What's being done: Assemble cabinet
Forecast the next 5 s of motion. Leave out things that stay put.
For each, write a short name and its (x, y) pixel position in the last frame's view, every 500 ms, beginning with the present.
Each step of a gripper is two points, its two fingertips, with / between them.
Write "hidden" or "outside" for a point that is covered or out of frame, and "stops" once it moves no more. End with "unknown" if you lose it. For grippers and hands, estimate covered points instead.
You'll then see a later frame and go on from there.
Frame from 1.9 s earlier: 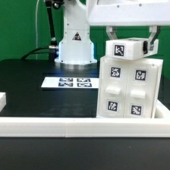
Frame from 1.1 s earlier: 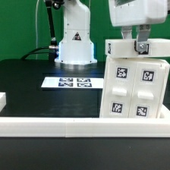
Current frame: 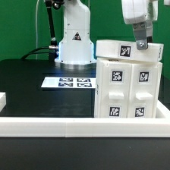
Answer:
gripper: (147, 46)/(143, 48) (149, 38)/(146, 38) (141, 40)/(157, 41) (134, 39)/outside (128, 39)/outside (119, 42)/(153, 38) (127, 45)/(146, 40) (125, 50)/(143, 45) (126, 51)/(139, 47) (124, 51)/(140, 47) (119, 50)/(146, 49)

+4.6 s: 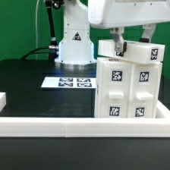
white cabinet top block: (131, 51) (133, 52) (134, 52) (138, 52) (142, 52) (144, 52) (138, 53) (133, 54) stops
white cabinet body with doors: (128, 91) (131, 91) (134, 90) (136, 91) (138, 91) (139, 91) (134, 91) (130, 91) stops
gripper: (123, 50)/(141, 47) (119, 50)/(147, 49) (121, 49)/(150, 50) (127, 48)/(148, 51) (134, 48)/(144, 50) (142, 47)/(140, 50) (147, 46)/(145, 49) (150, 39)/(150, 41) (146, 38)/(157, 38) (134, 37)/outside (126, 37)/outside

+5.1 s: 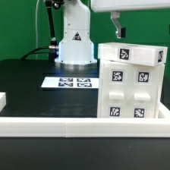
white cabinet top block: (133, 54) (133, 54) (133, 54) (133, 54) (133, 54) (133, 53) (135, 53) (137, 54) (139, 54) stops
white cabinet body with doors: (130, 91) (130, 91) (130, 91) (130, 91) (130, 91) (130, 91) (131, 91) (134, 91) (138, 91) (138, 92) (137, 93)
gripper: (125, 37)/(168, 34) (124, 37)/(155, 35) (128, 41)/(146, 38) (130, 46)/(149, 42) (126, 51)/(145, 47) (129, 51)/(143, 48) (124, 50)/(147, 48) (123, 48)/(153, 49) (127, 48)/(154, 49) (129, 48)/(148, 50) (135, 49)/(137, 50)

